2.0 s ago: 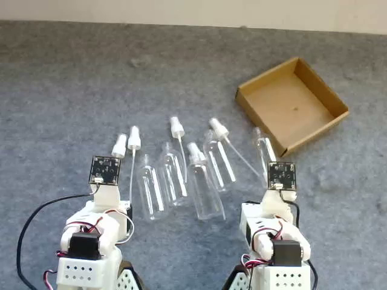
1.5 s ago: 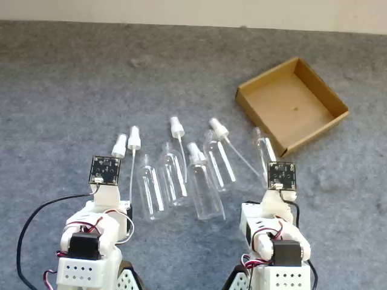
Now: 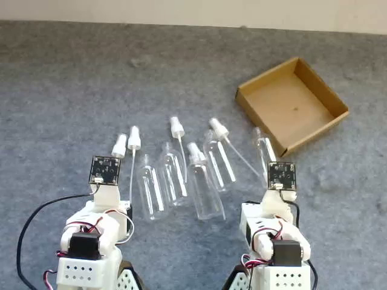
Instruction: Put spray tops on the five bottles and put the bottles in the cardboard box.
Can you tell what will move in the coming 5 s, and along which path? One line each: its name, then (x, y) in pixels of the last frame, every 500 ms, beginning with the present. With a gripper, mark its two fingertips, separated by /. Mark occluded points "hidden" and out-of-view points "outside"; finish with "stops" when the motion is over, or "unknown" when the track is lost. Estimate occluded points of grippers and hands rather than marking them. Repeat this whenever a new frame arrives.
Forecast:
clear plastic bottle: (265, 158) (265, 158) (265, 158) (265, 158) (265, 158) (265, 158) (265, 158) (265, 158) (264, 158) (248, 159) (242, 159)
right gripper: (261, 208)/(267, 208) (257, 194)/(262, 194) (252, 180)/(257, 180) (269, 166)/(275, 167) (287, 164)/(293, 164) (273, 163)/(279, 163) (264, 158)/(273, 157) (258, 156)/(277, 153) (254, 154)/(278, 150) (236, 156)/(261, 150) (229, 152)/(253, 145)

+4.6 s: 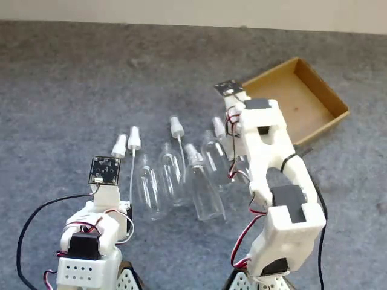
clear plastic bottle: (244, 159) (241, 159) (239, 163) (241, 161) (245, 156) (243, 169) (243, 170) (246, 170) (245, 172) (251, 170) (259, 167)
white spray top with tube: (226, 141) (224, 142) (223, 143) (223, 141) (226, 132) (225, 148) (227, 152) stops
right gripper: (232, 156)/(256, 150) (228, 150)/(253, 144) (226, 159)/(250, 152) (229, 155)/(251, 149) (232, 149)/(255, 144) (230, 165)/(253, 159) (230, 165)/(257, 158) (236, 163)/(263, 157) (233, 170)/(259, 164) (238, 172)/(266, 166) (245, 172)/(275, 166)

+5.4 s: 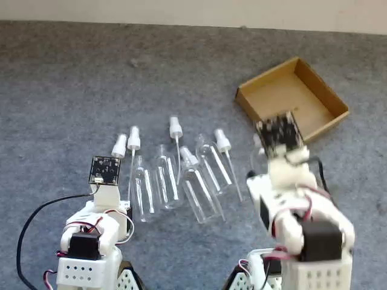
clear plastic bottle: (265, 164) (263, 163) (261, 162) stops
left gripper: (111, 213)/(117, 213) (111, 213)/(117, 213) (111, 213)/(117, 213) (111, 213)/(117, 213) (92, 213)/(98, 211) (73, 213)/(79, 210) (57, 210)/(62, 207) (45, 203)/(51, 202) (33, 195)/(39, 196) (37, 187)/(43, 187) (48, 176)/(55, 177)
right gripper: (250, 172)/(282, 166) (247, 167)/(279, 163) (243, 161)/(277, 160) (240, 155)/(274, 157) stops

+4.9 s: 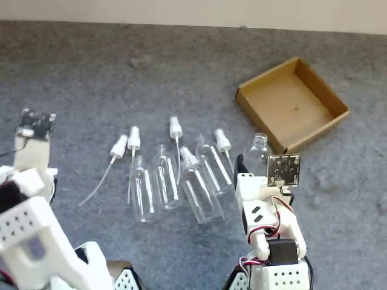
clear plastic bottle: (258, 161) (258, 161) (258, 161) (258, 161) (258, 161) (258, 161) (258, 161) (251, 160) (233, 159) (215, 158) (199, 163)
white spray top with tube: (113, 159) (113, 159) (113, 159) (113, 159) (114, 159) (114, 157) (115, 155) (115, 148) (114, 135) (113, 121) (114, 108)
left gripper: (41, 180)/(47, 181) (78, 161)/(88, 164) (101, 149)/(115, 155) (105, 148)/(121, 154) (109, 147)/(127, 154) (110, 146)/(126, 152) (112, 144)/(125, 149) (111, 136)/(125, 140) (108, 119)/(128, 121) (105, 102)/(130, 102) (100, 89)/(129, 85)
right gripper: (240, 155)/(274, 157) (240, 155)/(274, 157) (240, 155)/(274, 157) (240, 155)/(274, 157) (240, 155)/(274, 157) (240, 155)/(274, 157) (240, 155)/(274, 157) (232, 155)/(267, 155) (213, 153)/(248, 151) (194, 152)/(230, 146) (178, 159)/(213, 149)

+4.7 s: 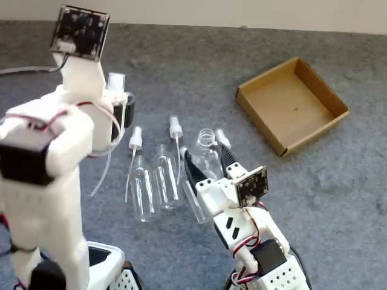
clear plastic bottle: (207, 157) (193, 167) (178, 178) (184, 175) (190, 172) (192, 170) stops
white spray top with tube: (112, 116) (114, 103) (116, 91) (131, 89) (146, 87) (155, 94) (169, 112) (187, 132) (188, 151) (186, 163) (189, 158)
left gripper: (104, 95)/(131, 95) (97, 85)/(129, 78) (91, 74)/(126, 62) (106, 75)/(139, 62) (122, 77)/(152, 62) (133, 87)/(160, 73) (151, 105)/(177, 96) (174, 125)/(200, 122) (175, 145)/(201, 144) (171, 153)/(197, 157) (171, 156)/(199, 163)
right gripper: (186, 151)/(223, 144) (172, 164)/(206, 153) (158, 177)/(190, 161) (165, 174)/(197, 160) (171, 170)/(204, 159) (174, 169)/(207, 158) (175, 169)/(207, 159) (176, 169)/(207, 159) (174, 170)/(205, 160) (172, 173)/(201, 163) (175, 170)/(205, 161)

